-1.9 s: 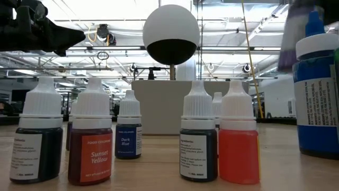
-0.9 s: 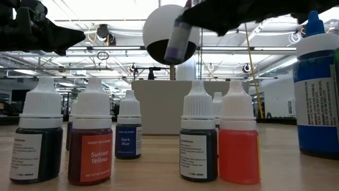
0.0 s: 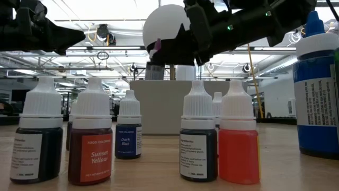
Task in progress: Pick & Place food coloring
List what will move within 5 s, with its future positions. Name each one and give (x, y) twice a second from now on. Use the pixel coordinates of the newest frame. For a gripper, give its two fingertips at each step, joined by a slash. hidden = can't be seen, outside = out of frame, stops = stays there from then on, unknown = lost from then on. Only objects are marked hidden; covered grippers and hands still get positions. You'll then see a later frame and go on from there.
purple food coloring bottle: (155, 73) (150, 97) (148, 98) (148, 98) (148, 99) (146, 99) (138, 98) stops
white box: (189, 108) (188, 108) (188, 108) (188, 108) (187, 108) (185, 107) (181, 107) stops
robot's right gripper: (153, 64)/(157, 65) (149, 88)/(152, 89) (147, 94)/(152, 95) (147, 96)/(152, 96) (145, 94)/(152, 95) (143, 91)/(152, 93) (141, 86)/(150, 89) (140, 84)/(150, 87) (139, 77)/(149, 81) (157, 40)/(166, 45) (172, 17)/(175, 21)

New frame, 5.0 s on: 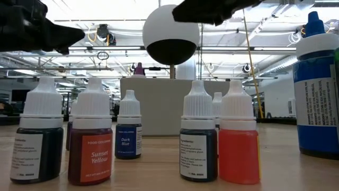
robot's left gripper: (85, 34)/(83, 32) (89, 48)/(87, 47) (85, 73)/(85, 73) (88, 88)/(88, 88) (110, 96)/(109, 96) (127, 100)/(126, 100) (130, 103)/(130, 103) (126, 100)/(126, 99) (124, 93)/(123, 93) (124, 49)/(123, 49) (117, 57)/(115, 57)
robot's right gripper: (172, 17)/(175, 21) (207, 45)/(207, 45) (252, 65)/(252, 65) (247, 99)/(247, 98) (233, 95)/(233, 95) (229, 98)/(229, 98) (227, 117)/(227, 117) (235, 116)/(235, 116) (259, 76)/(259, 76) outside outside

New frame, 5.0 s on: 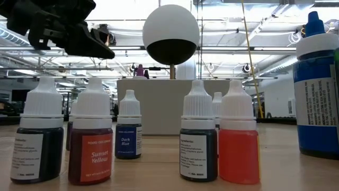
large blue food coloring bottle: (320, 91) (320, 91) (320, 91) (320, 91) (320, 91) (317, 92) (304, 93) (297, 93) stops
robot's left gripper: (117, 57)/(115, 57) (118, 54)/(117, 54) (120, 48)/(119, 48) (118, 48)/(117, 48) (118, 49)/(116, 49) (116, 52)/(115, 52) stops
robot's right gripper: outside outside outside outside outside outside outside/(334, 49) outside/(326, 73) outside/(329, 68) outside/(332, 63) outside

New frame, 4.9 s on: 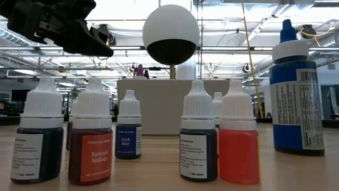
green food coloring bottle: hidden hidden hidden (180, 16) (180, 31) (180, 59) (175, 72) (165, 86) (159, 98) (161, 100) (163, 101)
robot's left gripper: (115, 54)/(114, 54) (115, 55)/(114, 55) (116, 57)/(114, 56) (116, 56)/(115, 55) (116, 57)/(115, 56) (114, 61)/(112, 61) (114, 61)/(112, 61) (113, 63)/(112, 62) stops
robot's right gripper: outside outside (181, 1)/(182, 5) (174, 3)/(176, 7) (171, 14)/(172, 17) (177, 46)/(179, 47) (170, 57)/(173, 58) (162, 76)/(165, 77) (156, 90)/(159, 90) (158, 93)/(161, 93) (157, 93)/(162, 93)

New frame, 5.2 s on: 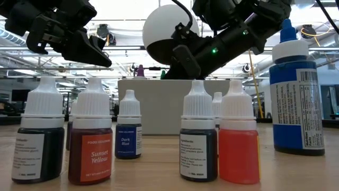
robot's left gripper: (114, 65)/(113, 65) (114, 65)/(112, 65) (114, 65)/(113, 65) (119, 54)/(118, 54) (121, 51)/(120, 50) (121, 51)/(120, 50) (123, 44)/(122, 43) (131, 11)/(131, 9) outside outside outside
robot's right gripper: (156, 93)/(163, 93) (152, 87)/(160, 88) (151, 75)/(159, 77) (169, 29)/(174, 33) (211, 14)/(211, 17) (228, 20)/(227, 21) (231, 32)/(231, 32) (233, 29)/(233, 29) outside (267, 15)/(267, 15) (278, 14)/(278, 14)

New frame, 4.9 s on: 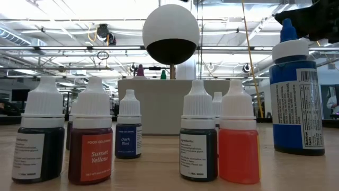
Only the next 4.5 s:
robot's left gripper: outside outside (285, 36)/(318, 11) (278, 47)/(307, 25) (284, 48)/(309, 21) (290, 60)/(317, 38) (281, 69)/(303, 51) (274, 76)/(292, 64) (274, 77)/(290, 67) (290, 61)/(312, 41)
robot's right gripper: (277, 16)/(277, 16) (278, 20)/(278, 20) (278, 21)/(278, 21) (278, 21)/(278, 21) (278, 21)/(278, 21) (278, 22)/(278, 22) stops

